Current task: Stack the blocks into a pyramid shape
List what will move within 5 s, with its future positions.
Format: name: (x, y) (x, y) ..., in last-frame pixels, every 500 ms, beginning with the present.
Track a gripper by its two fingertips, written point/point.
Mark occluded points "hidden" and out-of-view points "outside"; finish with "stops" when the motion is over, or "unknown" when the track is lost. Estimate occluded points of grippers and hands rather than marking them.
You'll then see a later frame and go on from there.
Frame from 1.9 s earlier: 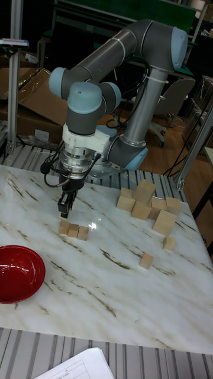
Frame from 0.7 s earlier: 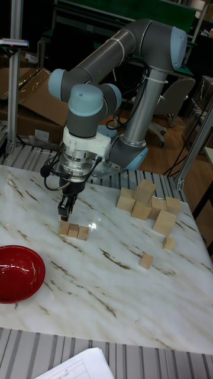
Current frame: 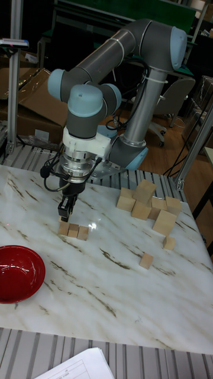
small pale wooden cube: (64, 216) (64, 213) (65, 210) (65, 210) (65, 214) (66, 216) (68, 219) (69, 221) (69, 223) stops
black two-finger gripper: (65, 220)/(67, 214) (65, 217)/(67, 211) (65, 213)/(67, 207) (65, 214)/(67, 208) (65, 217)/(67, 211) (67, 220)/(69, 214) (68, 222)/(70, 216) (70, 224)/(72, 218) (70, 226)/(72, 220) (71, 226)/(72, 220) (72, 226)/(73, 220)

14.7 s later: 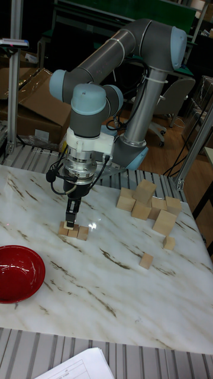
black two-finger gripper: (70, 226)/(71, 220) (71, 226)/(72, 220) (71, 226)/(73, 220) (71, 227)/(73, 219) (71, 228)/(73, 218) (72, 228)/(74, 215) (73, 226)/(76, 211) (79, 227)/(82, 212) (87, 230)/(91, 215) (91, 231)/(96, 216) (92, 231)/(98, 216)

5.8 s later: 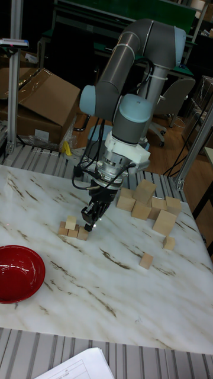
black two-finger gripper: (88, 230)/(99, 218) (93, 232)/(104, 218) (100, 233)/(110, 219) (107, 234)/(116, 220) (114, 234)/(123, 220) (122, 234)/(129, 220) (132, 240)/(139, 225) (142, 246)/(150, 232) (140, 245)/(149, 231) stops

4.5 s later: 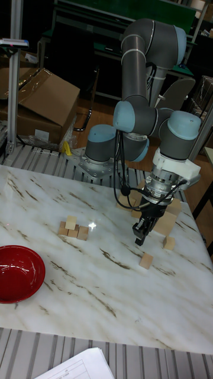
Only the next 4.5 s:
black two-finger gripper: (138, 244)/(148, 231) (139, 245)/(148, 231) (140, 246)/(149, 232) (140, 246)/(149, 232) (150, 247)/(159, 234) (149, 249)/(158, 235) (147, 251)/(155, 237) (145, 252)/(154, 238) stops

